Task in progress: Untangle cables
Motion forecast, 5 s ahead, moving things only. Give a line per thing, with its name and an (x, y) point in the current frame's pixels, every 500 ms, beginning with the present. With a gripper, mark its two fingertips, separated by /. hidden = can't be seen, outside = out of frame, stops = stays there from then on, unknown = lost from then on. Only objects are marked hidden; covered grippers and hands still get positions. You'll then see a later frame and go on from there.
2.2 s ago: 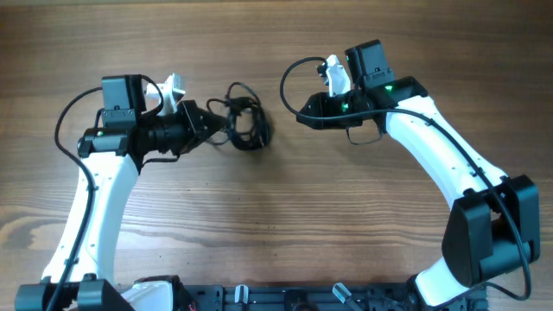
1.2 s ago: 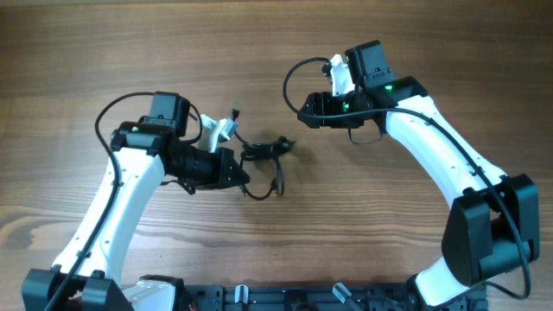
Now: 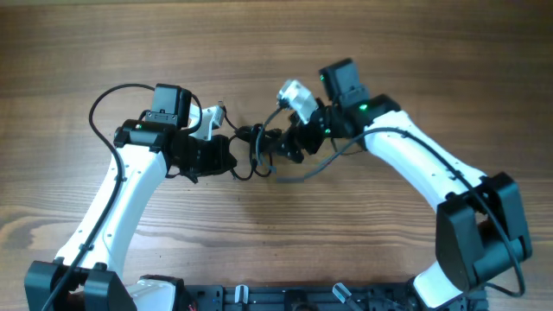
thick black cable: (262, 141) (264, 139) (283, 137) (316, 132) (345, 127) (357, 124) (352, 124) (328, 125) (274, 140) (263, 130) (257, 129)
black USB cable: (263, 142) (264, 140) (284, 135) (317, 130) (345, 125) (358, 123) (352, 122) (326, 124) (271, 139) (260, 129) (255, 128)
thin black cable: (256, 151) (256, 148) (255, 138) (254, 136) (255, 139) (257, 141) (272, 144) (290, 154) (254, 168) (247, 166) (244, 166)
robot's left gripper: (234, 163)/(235, 163) (234, 163)/(235, 163) (207, 150)/(207, 150) (132, 152)/(132, 152) (115, 161)/(115, 161) (116, 169)/(116, 169) (147, 172)/(170, 140) (198, 128)/(228, 120) (203, 114)/(231, 108) (222, 114)/(243, 115) (223, 115)/(242, 120)
robot's right gripper: (272, 148)/(289, 120) (270, 138)/(277, 127) (304, 129)/(305, 128) (333, 131)/(334, 131) (379, 126)/(380, 126) (389, 124)/(390, 125) (382, 118)/(383, 118) (349, 118)/(350, 118) (289, 128)/(289, 127) (283, 117)/(284, 116) (278, 116)/(279, 116)

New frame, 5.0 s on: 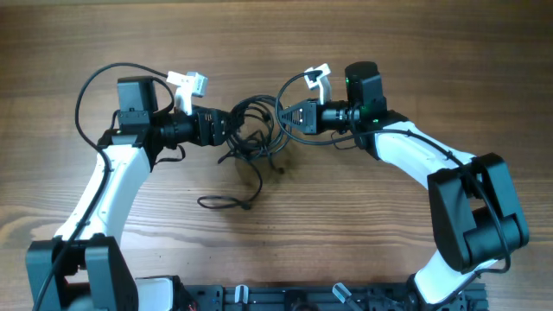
thick black cable: (257, 129) (254, 130) (252, 130) (248, 130) (246, 129) (266, 119) (311, 127) (318, 127) (295, 133) (266, 140) (255, 145)
black USB cable: (255, 128) (251, 130) (249, 128) (247, 126) (246, 125) (229, 119) (222, 124) stops
thin black cable: (244, 166) (242, 167) (241, 165) (239, 165) (238, 165) (233, 145) (223, 131) (220, 127) stops
robot's left gripper: (223, 115)/(242, 120) (227, 116)/(236, 118) (230, 116)/(230, 116) (229, 116)/(229, 116) (226, 115)/(226, 115) (200, 116)/(200, 116) (186, 121)/(186, 121) (183, 121)/(183, 121) (183, 121)/(183, 121) (183, 121)/(183, 121) (198, 115)/(198, 115)
robot's right gripper: (278, 116)/(279, 116) (274, 118)/(275, 118) (271, 116)/(279, 111) (260, 153)/(272, 150) (261, 158)/(261, 158) (341, 102)/(341, 102) (463, 138)/(463, 138) (452, 143)/(473, 175) (418, 97)/(457, 114) (305, 92)/(332, 78) (263, 115)/(286, 95)

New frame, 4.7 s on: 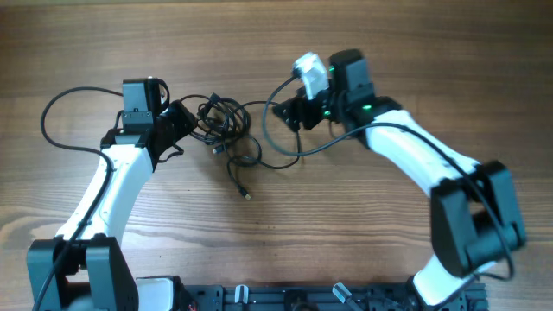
thick black cable: (254, 143) (256, 146) (258, 147) (257, 146) (255, 144) (288, 134) (344, 133) (401, 132) (417, 145) (425, 151) (449, 141)
robot's left gripper: (185, 119)/(186, 119) (199, 115)/(200, 115) (196, 116)/(197, 116) (192, 117)/(193, 117) stops
robot's right gripper: (272, 111)/(294, 94) (262, 116)/(284, 97) (295, 94)/(295, 94) (292, 95)/(310, 86) (267, 113)/(288, 100) (288, 106)/(288, 106) (415, 113)/(415, 114) (459, 132)/(463, 135) (402, 119)/(436, 134) (374, 127)/(408, 138) (390, 139)/(404, 144)

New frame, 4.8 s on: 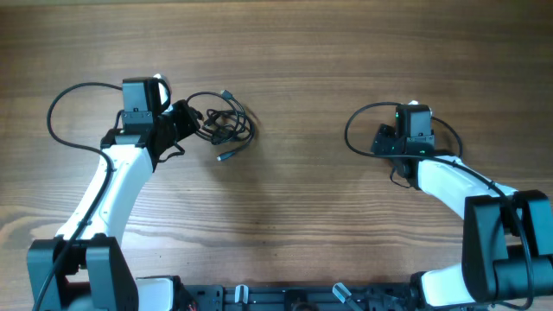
thick black cable: (434, 143) (471, 137) (504, 141) (528, 151) stops
black USB cable: (226, 123) (226, 123) (226, 123) (227, 124) (237, 125) (247, 126) (251, 129) (254, 133) (253, 135) (248, 137) (249, 139)
thin black cable: (222, 126) (222, 126) (222, 127) (224, 127) (235, 130) (245, 134) (249, 138) (252, 141) (250, 144) (245, 145) (245, 146)
robot's left gripper: (192, 117)/(193, 116) (192, 117)/(193, 116) (192, 118)/(193, 118) (192, 118)/(193, 118) (214, 114)/(214, 114) (222, 113)/(223, 113) (245, 118)/(246, 118) (246, 118)/(246, 118) (245, 117)/(246, 117) (241, 116)/(242, 116) (232, 116)/(232, 116)
robot's right gripper: (380, 135)/(404, 143) (417, 132)/(418, 132) (516, 125)/(522, 130) (507, 98)/(545, 124) (384, 95)/(419, 107) (306, 131)/(336, 141) (271, 132)/(286, 137) (276, 129)/(276, 129) (266, 132)/(267, 132) (266, 133)/(266, 133) (273, 141)/(274, 141)

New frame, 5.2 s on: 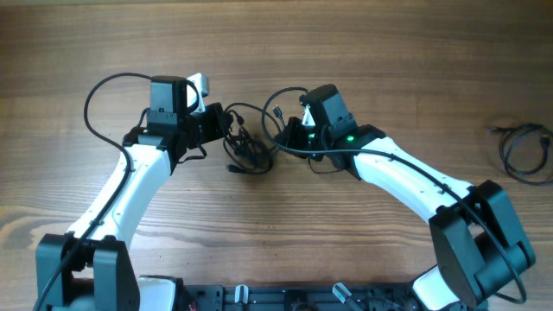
black USB cable: (251, 140) (259, 143) (254, 145) (253, 146) (252, 147) (258, 148) (270, 153) (274, 156) (277, 156) (282, 158) (286, 160)
thin black cable: (248, 147) (257, 149) (251, 148) (249, 149) (248, 151) (255, 152) (267, 155) (271, 156) (273, 156) (276, 157) (283, 160)
robot's left gripper: (229, 118)/(229, 118) (215, 120)/(228, 114) (211, 121)/(230, 113) (212, 121)/(229, 113) (212, 121)/(229, 113) (231, 123)/(244, 123) (259, 156)/(269, 162) (255, 150)/(264, 155) (249, 154)/(259, 159) (254, 162)/(264, 167) (258, 173)/(268, 179)
robot's right gripper: (277, 140)/(277, 140) (285, 142)/(285, 142) (274, 141)/(274, 141) (263, 134)/(264, 134) (262, 132)/(263, 132) (263, 135)/(263, 135) (280, 135)/(280, 135) (280, 135)/(280, 135) (280, 135)/(280, 135) (282, 139)/(282, 139) (273, 147)/(297, 159)

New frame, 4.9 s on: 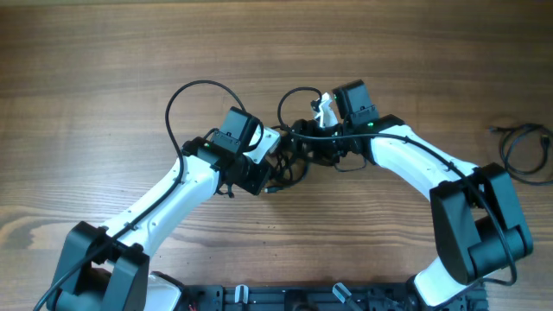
black USB cable: (286, 160) (287, 159) (287, 158) (288, 157) (289, 155) (289, 154) (287, 149) (281, 143) stops
thin black cable: (283, 160) (284, 159) (285, 158) (286, 157) (286, 155) (286, 152) (283, 147) (277, 140) stops
robot's left gripper: (258, 173)/(268, 179) (262, 161)/(272, 167) (264, 164)/(273, 170) (265, 167)/(276, 174) (269, 161)/(279, 168) (278, 158)/(281, 161) (274, 155)/(274, 155) (265, 151)/(265, 151) stops
robot's right gripper: (276, 145)/(298, 156) (292, 161)/(304, 170) (281, 167)/(284, 168) (284, 164)/(286, 165) (284, 159)/(285, 159) (285, 156)/(286, 156) (288, 156)/(288, 157) (289, 156)/(296, 158) (277, 144)/(284, 148) (272, 145)/(275, 146) (271, 144)/(272, 144)

